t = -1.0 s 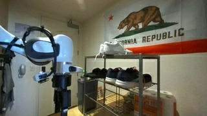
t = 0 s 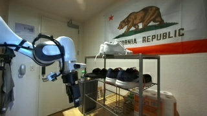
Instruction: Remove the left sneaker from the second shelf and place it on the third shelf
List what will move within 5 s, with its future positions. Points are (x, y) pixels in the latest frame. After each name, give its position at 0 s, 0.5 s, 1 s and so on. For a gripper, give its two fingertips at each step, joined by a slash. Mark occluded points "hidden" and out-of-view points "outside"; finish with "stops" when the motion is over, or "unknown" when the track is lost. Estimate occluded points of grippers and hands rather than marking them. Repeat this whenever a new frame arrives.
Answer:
navy sneaker with orange laces: (116, 76) (116, 76) (116, 76) (116, 76) (116, 76) (116, 76) (116, 76) (115, 76) (112, 76) (106, 75) (97, 79)
gripper: (77, 106)/(71, 102) (91, 89)/(87, 87) (101, 74)/(97, 73) (107, 70)/(105, 69) (111, 70)/(110, 68) (113, 72)/(112, 69) (113, 72)/(112, 70) (111, 72)/(111, 72) (108, 73)/(108, 72) (103, 69)/(103, 69) (95, 63)/(95, 64)

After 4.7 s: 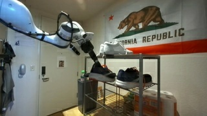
navy sneaker with orange laces: (102, 73) (92, 84) (82, 94) (77, 103) (89, 105) (99, 107) (107, 105) (112, 104) (114, 104) (116, 104) (117, 104)
gripper: (100, 65)/(100, 66) (90, 62)/(90, 63) (74, 70)/(76, 70) (69, 90)/(70, 91) (83, 100)/(83, 99) (93, 104)/(94, 103) (102, 103)/(103, 102) (110, 101)/(110, 100) (114, 102)/(114, 101) (114, 102)/(114, 97) (110, 98)/(111, 92)

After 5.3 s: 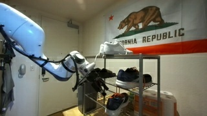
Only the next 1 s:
gripper: (106, 95)/(107, 90) (93, 92)/(96, 89) (85, 85)/(86, 83)

